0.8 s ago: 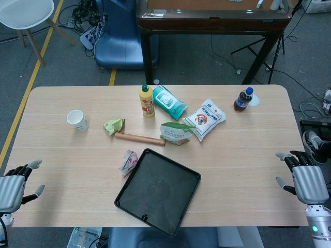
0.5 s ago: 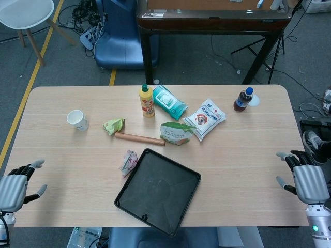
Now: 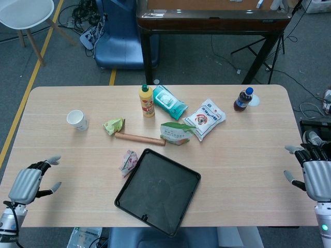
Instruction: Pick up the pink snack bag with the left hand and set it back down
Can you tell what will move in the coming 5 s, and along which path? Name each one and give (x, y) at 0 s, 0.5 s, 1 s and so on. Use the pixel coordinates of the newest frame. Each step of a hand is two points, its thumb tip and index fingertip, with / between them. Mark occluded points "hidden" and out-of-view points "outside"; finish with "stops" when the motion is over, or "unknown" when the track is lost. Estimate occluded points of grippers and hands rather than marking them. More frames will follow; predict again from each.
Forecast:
left robot hand: (61, 182)/(60, 157) (87, 180)/(90, 151) (108, 178)/(114, 148) (120, 175)/(126, 147) (126, 174)/(132, 147) (131, 173)/(137, 147) (130, 171)/(137, 150) (122, 169)/(132, 153) (121, 167)/(134, 153) (130, 168)/(143, 159) (130, 170)/(147, 160)
right robot hand: (285, 172)/(285, 147) (288, 173)/(289, 149) (291, 174)/(293, 150) (294, 176)/(297, 151) (297, 177)/(300, 153) (299, 178)/(302, 154) (300, 178)/(303, 154) (298, 177)/(301, 154) (296, 177)/(298, 154) (295, 178)/(297, 156) (297, 180)/(299, 158)

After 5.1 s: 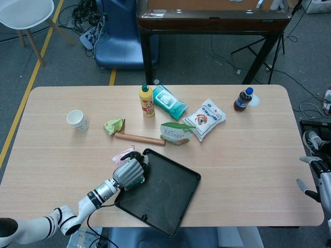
pink snack bag: (128, 166) (121, 163) (120, 164) (117, 163) (122, 164) (130, 169) (129, 164) (128, 162) (130, 162) stops
left robot hand: (129, 171)/(147, 160) (119, 170)/(143, 156) (119, 171)/(142, 157) (116, 170)/(138, 156) (122, 170)/(142, 154) (128, 169)/(143, 153) (126, 168)/(140, 147) (127, 169)/(140, 145) (132, 169)/(143, 144) (136, 169)/(145, 145) (134, 165)/(142, 138)

